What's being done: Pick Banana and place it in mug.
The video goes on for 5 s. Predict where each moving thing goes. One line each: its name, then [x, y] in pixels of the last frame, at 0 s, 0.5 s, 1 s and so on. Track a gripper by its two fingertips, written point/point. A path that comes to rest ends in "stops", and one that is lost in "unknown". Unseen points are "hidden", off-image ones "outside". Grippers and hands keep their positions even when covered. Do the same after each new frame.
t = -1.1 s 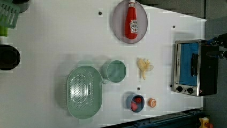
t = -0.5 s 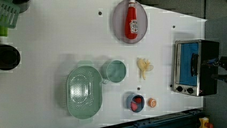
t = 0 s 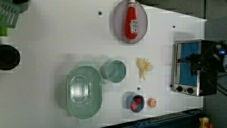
peeled toy banana: [144, 67] [144, 67] [144, 67] [145, 67] [145, 68] [165, 63] [155, 68] [145, 73] [135, 76] [122, 73] [112, 71]
robot gripper: [177, 61]/[190, 68] [161, 60]/[166, 59] [144, 68]/[149, 67] [140, 70]/[146, 69] [144, 68]/[146, 68] [162, 65]/[165, 65] [152, 69]/[155, 70] [142, 74]/[145, 74] [132, 77]/[135, 78] [122, 75]/[126, 75] [124, 71]/[128, 72]

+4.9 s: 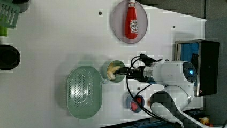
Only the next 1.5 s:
robot gripper: [114, 73]/[118, 72] [155, 64]/[160, 70] [196, 55]/[202, 68] [219, 51]/[225, 67]

